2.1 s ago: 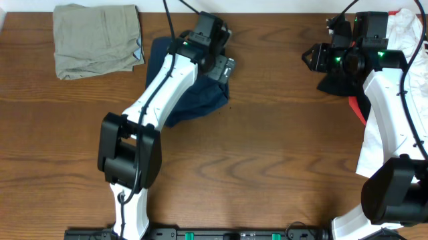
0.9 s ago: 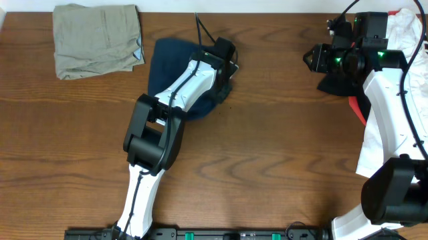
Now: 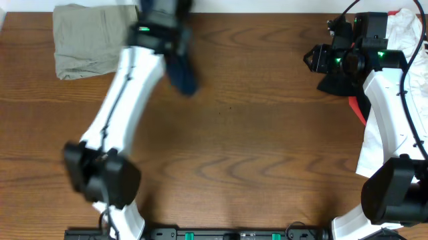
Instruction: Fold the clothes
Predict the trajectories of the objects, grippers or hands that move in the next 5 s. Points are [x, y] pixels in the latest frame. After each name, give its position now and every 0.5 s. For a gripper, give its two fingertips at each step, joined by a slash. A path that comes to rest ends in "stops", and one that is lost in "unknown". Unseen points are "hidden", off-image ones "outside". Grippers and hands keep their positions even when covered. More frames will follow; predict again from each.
navy blue folded garment: [171, 43] [107, 33] [95, 28] [83, 22] [77, 19] [96, 30] [107, 36] stops
left gripper: [167, 15]/[173, 17] [107, 5]/[112, 7] [96, 7]/[102, 9] [86, 8]/[91, 10] [77, 10]/[88, 12] [76, 11]/[111, 14] [70, 14]/[122, 16] [64, 20]/[123, 24] [64, 23]/[124, 29] stops
right gripper: [304, 59]/[329, 27] [304, 60]/[329, 28] [298, 61]/[322, 28] [292, 61]/[315, 28] [287, 62]/[310, 28] [286, 60]/[310, 27] [286, 54]/[312, 21] [294, 36]/[327, 9] [298, 38]/[333, 9] [318, 55]/[357, 35] [326, 92]/[370, 85]

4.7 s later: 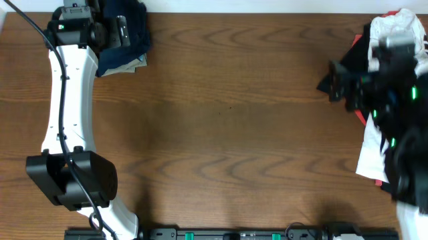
left gripper: [64, 23]/[124, 29] [64, 23]/[124, 29] [64, 23]/[124, 29] [64, 23]/[124, 29] [64, 24]/[124, 29] [64, 24]/[125, 30] [64, 49]/[120, 51] [76, 87]/[124, 85] [91, 127]/[132, 120] [91, 136]/[131, 128] [93, 137]/[132, 129]
right gripper: [332, 63]/[374, 51] [322, 111]/[367, 109] [318, 121]/[361, 118] [313, 130]/[355, 127] [310, 138]/[350, 134] stops

